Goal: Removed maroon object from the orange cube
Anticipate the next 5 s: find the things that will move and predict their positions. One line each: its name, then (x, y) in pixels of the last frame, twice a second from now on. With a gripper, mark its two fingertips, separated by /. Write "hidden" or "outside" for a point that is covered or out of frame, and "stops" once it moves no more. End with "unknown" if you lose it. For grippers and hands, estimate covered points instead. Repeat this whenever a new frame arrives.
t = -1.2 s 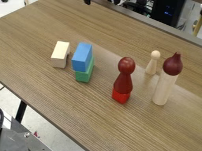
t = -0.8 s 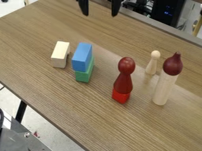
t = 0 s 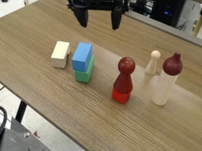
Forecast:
maroon wooden pawn: (124, 77) (124, 77) (124, 77) (124, 77) (124, 77) (124, 77) (124, 77) (124, 77) (126, 75) (128, 57) (123, 45)
black robot gripper: (85, 27)/(115, 30) (88, 37)/(119, 41) (94, 45)/(125, 52) (100, 53)/(131, 62) (104, 59)/(135, 70) (109, 59)/(139, 70) (111, 60)/(139, 71) (109, 64)/(136, 76) (114, 68)/(135, 78) (117, 52)/(137, 57) (113, 40)/(131, 45)

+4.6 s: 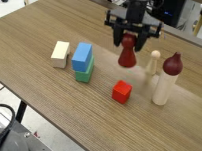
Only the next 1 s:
maroon wooden pawn: (128, 51) (122, 43) (116, 36)
black robot gripper: (117, 46)/(137, 51) (112, 39)/(130, 43) (108, 32)/(123, 34)

